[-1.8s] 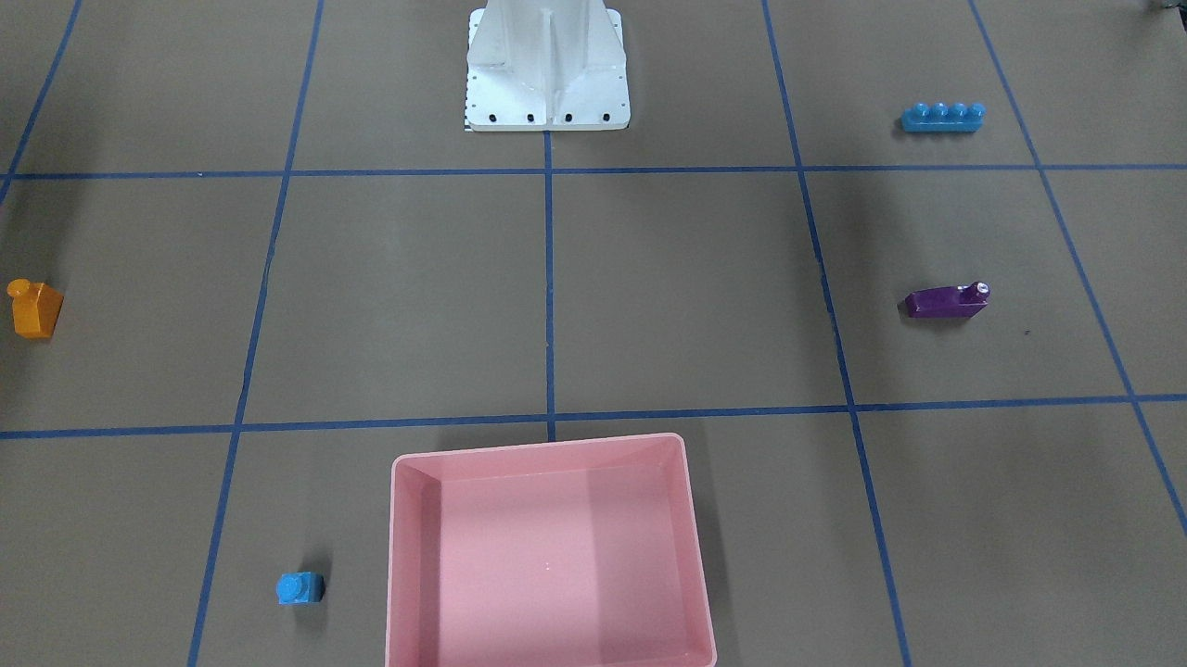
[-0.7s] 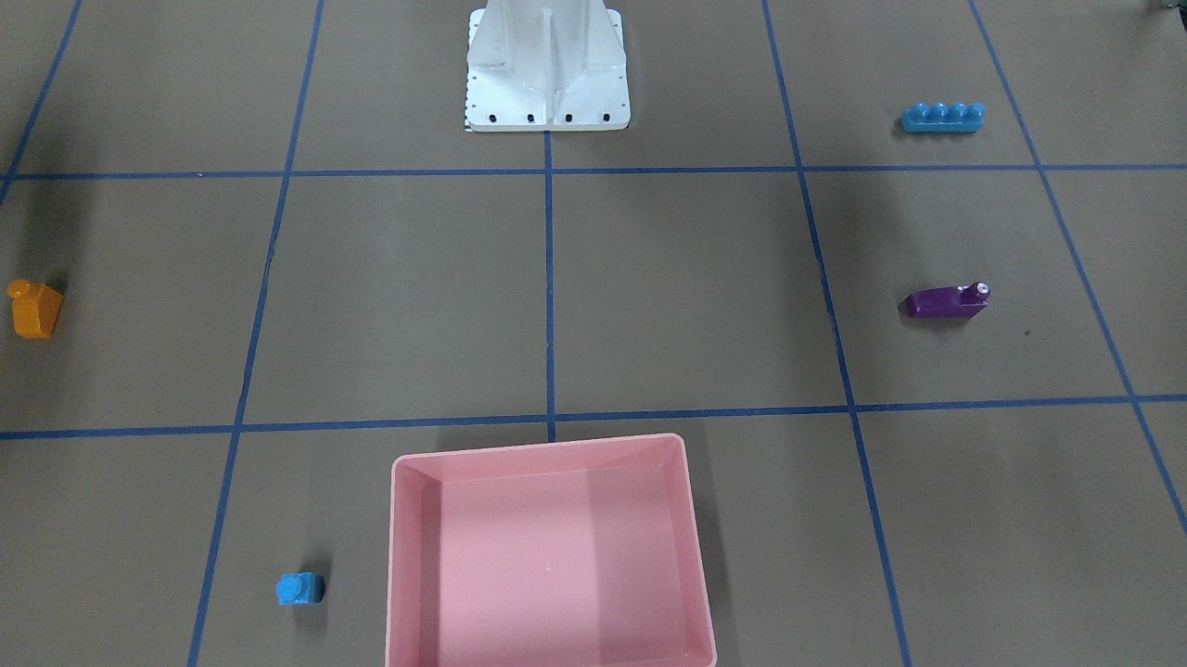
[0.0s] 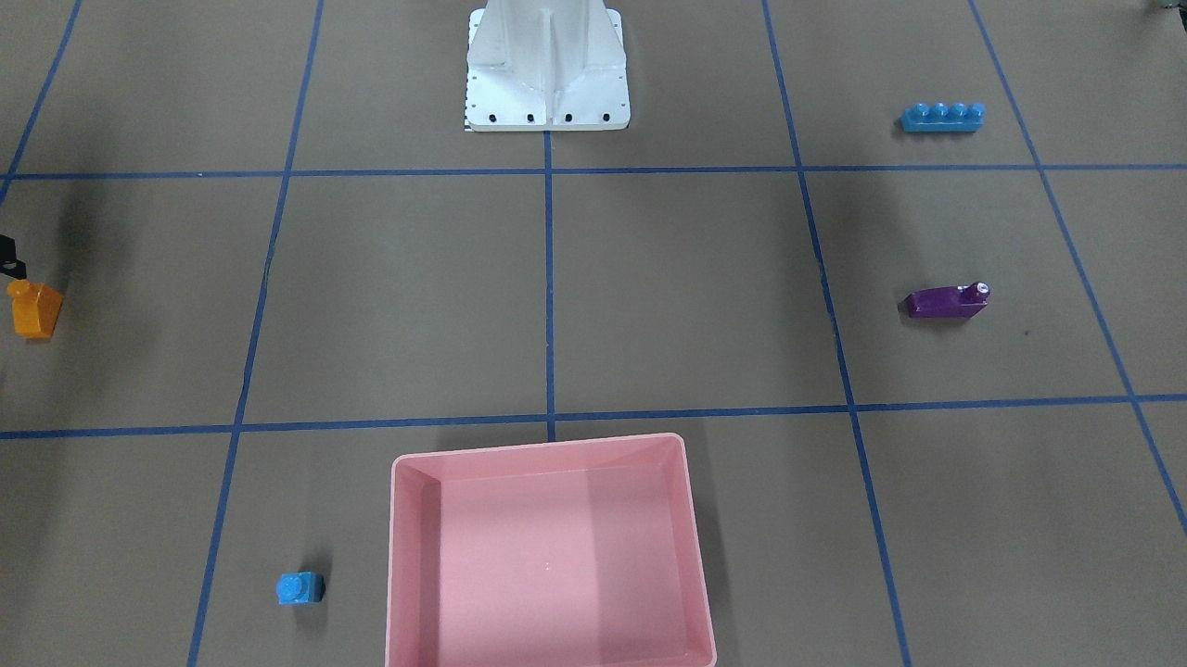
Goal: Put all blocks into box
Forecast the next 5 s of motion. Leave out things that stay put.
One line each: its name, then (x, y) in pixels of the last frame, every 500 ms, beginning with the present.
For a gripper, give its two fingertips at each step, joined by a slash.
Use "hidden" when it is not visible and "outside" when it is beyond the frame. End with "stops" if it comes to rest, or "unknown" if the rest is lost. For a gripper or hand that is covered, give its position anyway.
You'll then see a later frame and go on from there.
orange block: (35, 309) (35, 309) (35, 309) hidden hidden hidden (26, 335) (139, 359) (249, 385) (326, 429) (368, 463)
robot's left gripper: outside outside outside outside outside/(1126, 262) (1116, 302)/(1051, 262) (1071, 300)/(1022, 249) (1013, 302)/(974, 249) (984, 310)/(950, 257) (975, 321)/(942, 268) (976, 327)/(942, 275)
robot's right gripper: (20, 272)/outside (49, 288)/outside (61, 302)/outside (41, 306)/(15, 311) outside outside (34, 326)/outside (196, 354)/(158, 363) (283, 388)/(247, 399) (339, 417)/(303, 427) (381, 444)/(346, 455)

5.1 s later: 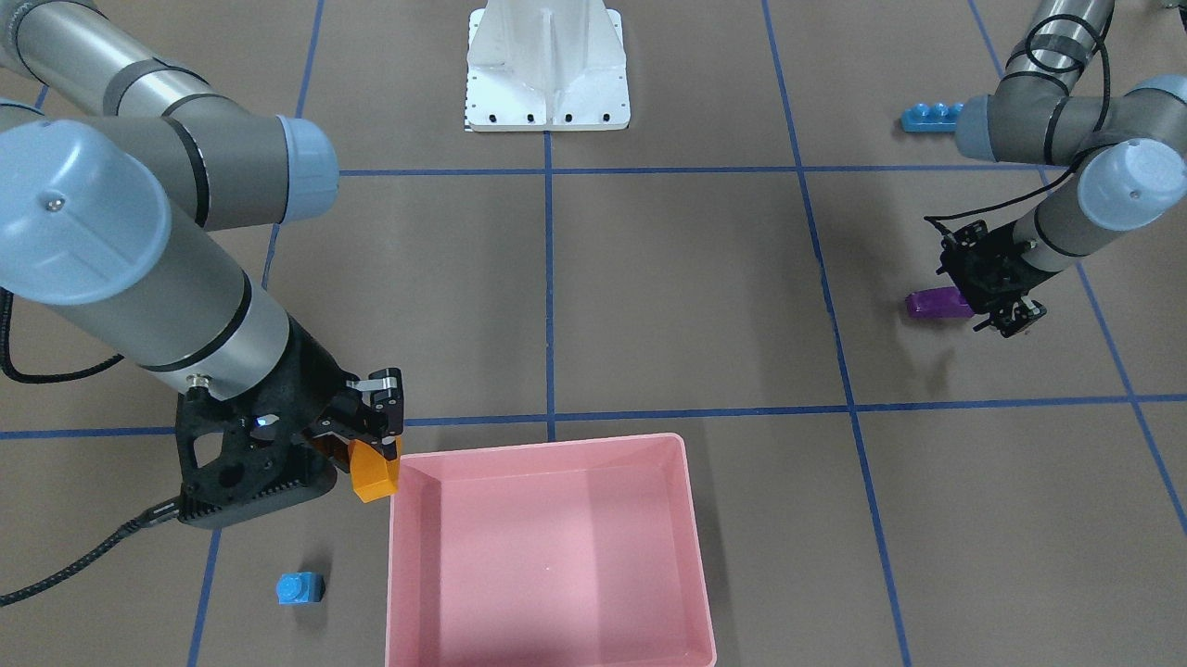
orange block: (373, 467) (420, 480) (468, 492) (496, 497) (519, 500) stops
purple block: (946, 300) (946, 300) (946, 300) (933, 290) (918, 277) (854, 289) (785, 304) (730, 373) (679, 464) (660, 484) (649, 487)
robot's left gripper: (976, 327)/(943, 275) (977, 324)/(942, 273) (972, 320)/(939, 273) (956, 306)/(941, 289) (931, 282)/(914, 266) (874, 267)/(853, 252) (791, 279)/(766, 265) (724, 390)/(695, 378) (681, 456)/(649, 445) (667, 475)/(634, 465) (657, 475)/(625, 464)
robot's right gripper: (387, 449)/(352, 460) (450, 467)/(417, 476) (485, 476)/(454, 485) (507, 476)/(451, 491) (508, 478)/(417, 501) (417, 478)/(323, 496) (321, 497)/(224, 512) (263, 533)/(168, 549) (304, 572)/(214, 586) (339, 583)/(256, 597) (329, 582)/(249, 593)

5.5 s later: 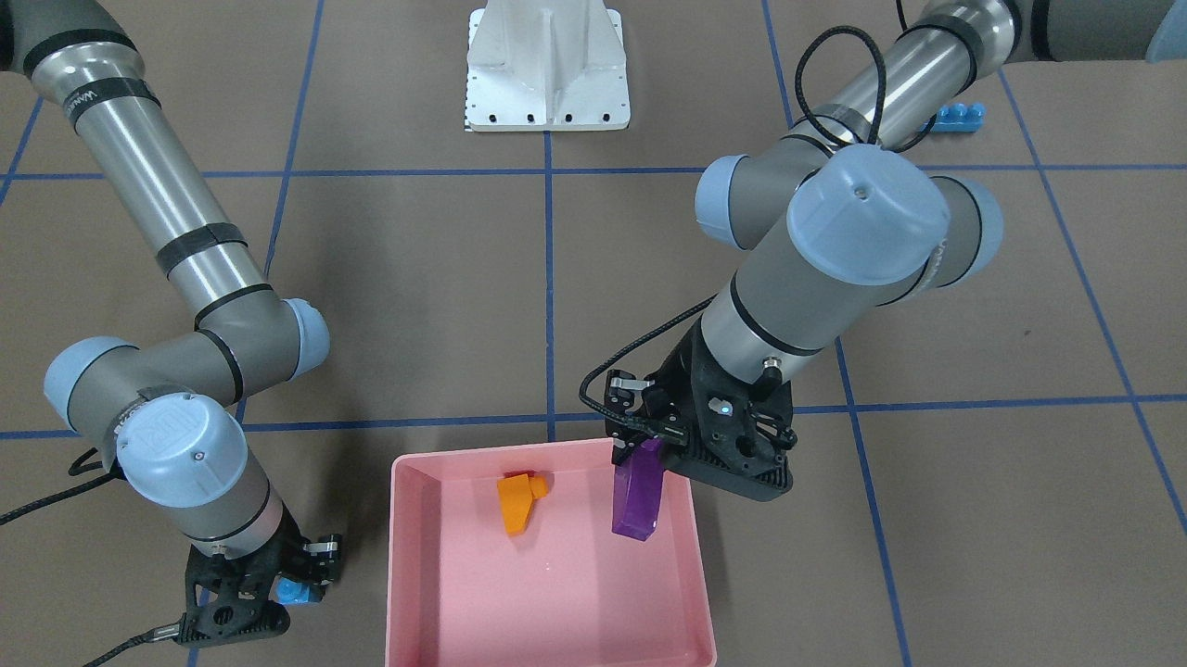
purple block: (638, 489) (602, 518) (584, 535) (584, 543) stops
small blue block: (299, 589) (287, 604) (252, 626) (279, 632) (302, 634) hidden hidden (516, 558) stops
robot's left gripper: (649, 470)/(618, 460) (621, 493)/(589, 484) (589, 508)/(556, 505) (615, 504)/(536, 499) (650, 470)/(559, 463) (761, 393)/(674, 381) (883, 306)/(804, 288) (949, 219)/(876, 197) (1000, 169)/(935, 138) (1036, 140)/(984, 101) (1025, 123)/(982, 82)
robot's right gripper: (323, 585)/(263, 593) (310, 604)/(279, 608) (276, 628)/(242, 634) (261, 650)/(224, 656) (389, 617)/(352, 624) (470, 590)/(436, 598) (504, 579)/(471, 588) (515, 576)/(456, 591) (511, 551)/(417, 568) (380, 464)/(280, 467) (191, 368)/(85, 376)

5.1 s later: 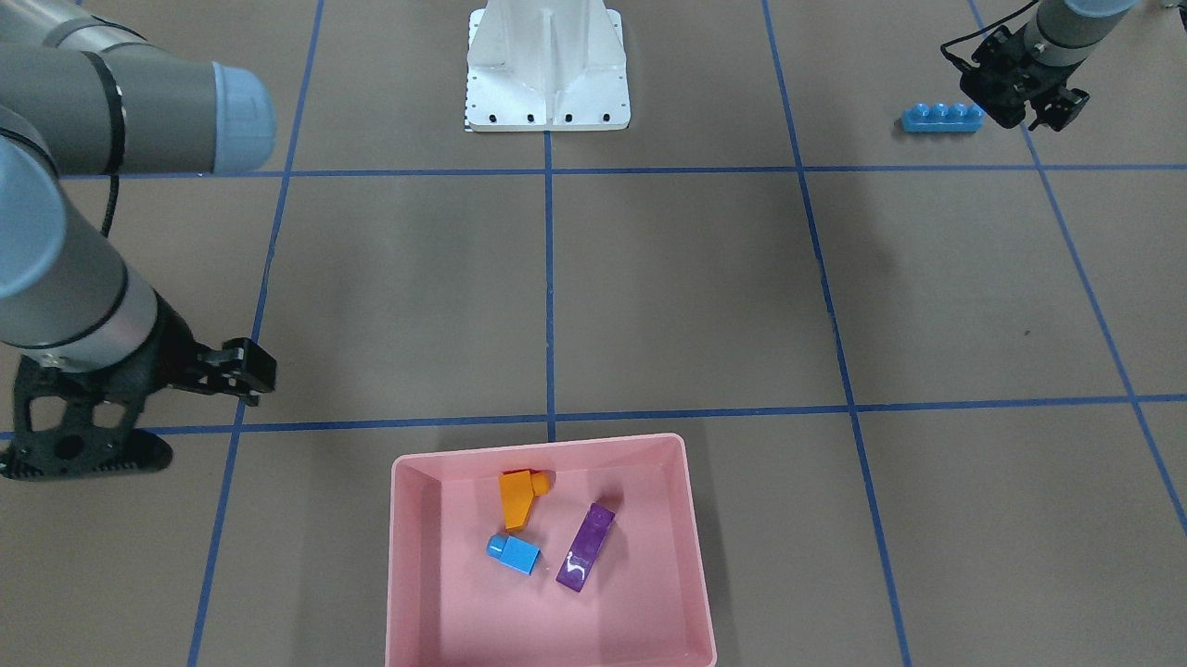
long blue block: (942, 119) (942, 119) (942, 119) (942, 119) (942, 119) (942, 119) (942, 118) (940, 117) (930, 112) (917, 109) (899, 115)
robot's left gripper: (1023, 123)/(981, 81) (1004, 118)/(967, 75) (974, 112)/(937, 72) (963, 126)/(926, 88) (961, 132)/(924, 96) (959, 130)/(923, 95) (955, 126)/(926, 99) (943, 116)/(930, 106) (932, 107)/(919, 97) (900, 92)/(887, 81) (887, 109)/(872, 98)
robot's right gripper: (176, 361)/(70, 369) (64, 322)/outside (5, 307)/outside outside outside outside outside outside outside outside outside

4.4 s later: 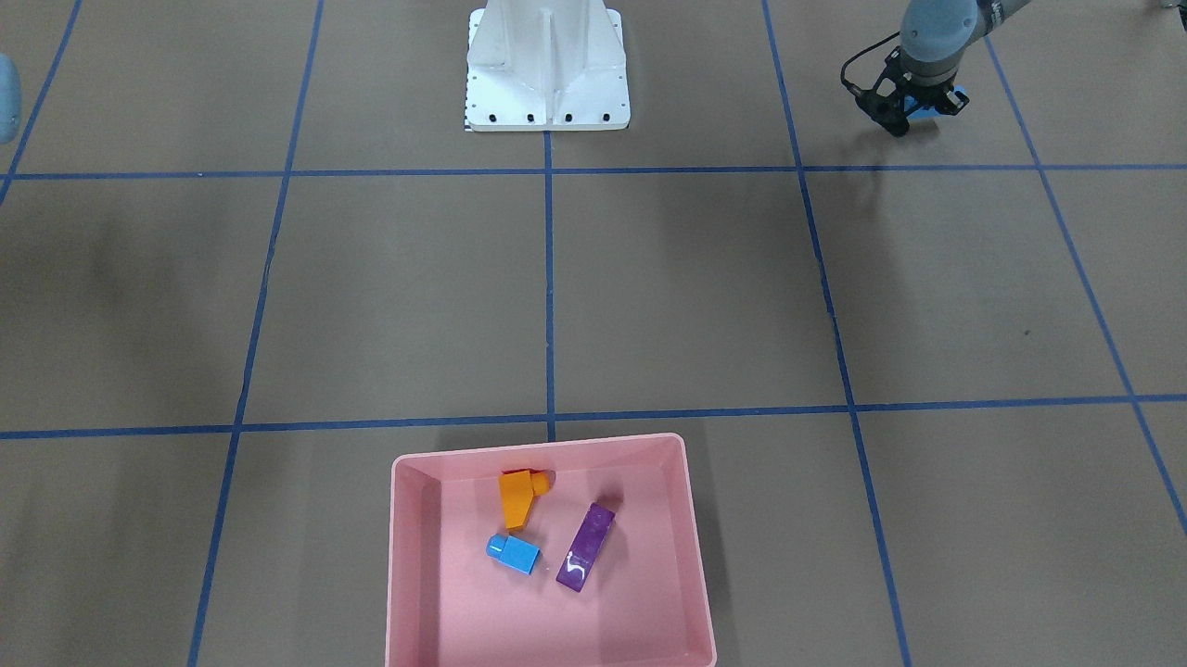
long blue block: (922, 107) (903, 113) (886, 120) (883, 141) (873, 154) (864, 167) (862, 169) (828, 191) (792, 214) (757, 237) (694, 268)
robot's left gripper: (911, 97)/(898, 85) (884, 102)/(870, 90) (890, 126)/(873, 114) (888, 144)/(870, 132) (878, 163)/(860, 151) (872, 171)/(853, 158) (871, 173)/(852, 160) (851, 191)/(831, 178) (805, 215)/(784, 202) (769, 239)/(747, 226) (698, 266)/(673, 253)

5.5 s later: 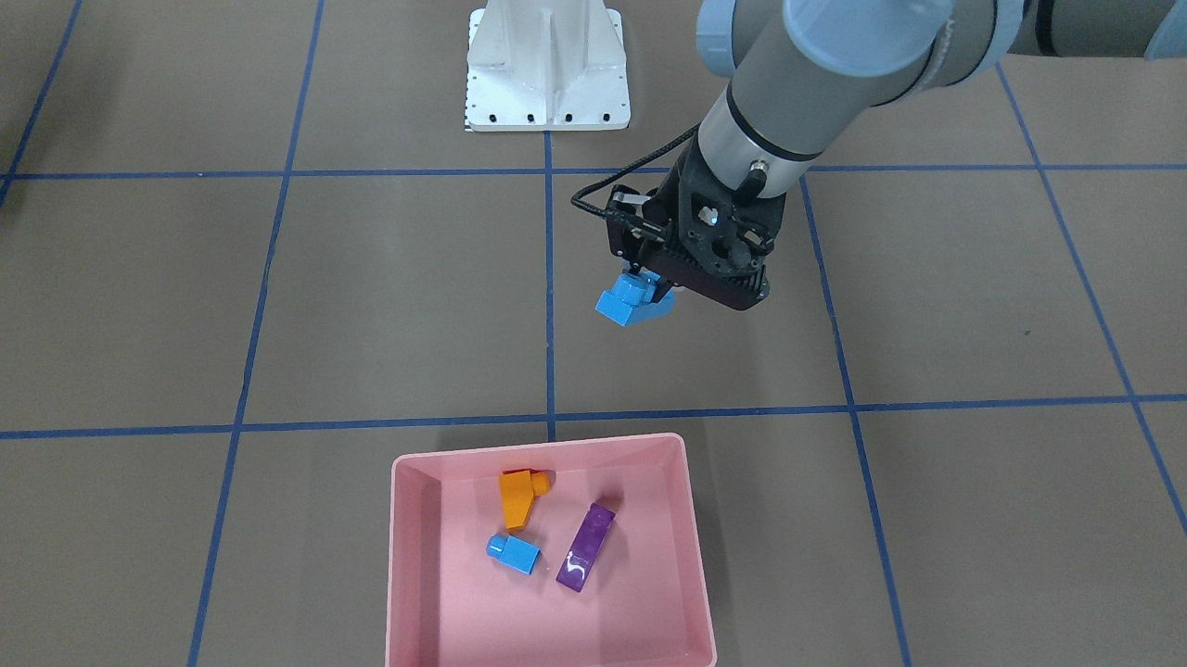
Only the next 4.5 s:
small blue block: (514, 552) (514, 552) (514, 552) (508, 563) (501, 571) (493, 577) (492, 578) (492, 578) (486, 604) (475, 658)
long blue block: (636, 296) (612, 346) (572, 486) (551, 551) (548, 570) (549, 578) (549, 580) (549, 580) (552, 582) (558, 585)
green block: hidden hidden hidden hidden hidden hidden (184, 459) (319, 501) (452, 550) (478, 572)
robot's left gripper: (652, 295)/(626, 284) (619, 362)/(592, 353) (583, 488)/(554, 485) (590, 522)/(536, 518) (707, 520)/(622, 517) (938, 517)/(856, 512) (1171, 464)/(1081, 457) outside outside outside
robot's right gripper: outside outside outside outside outside outside (115, 425)/(71, 436) (381, 494)/(344, 504) (474, 514)/(421, 526) (428, 500)/(323, 520)

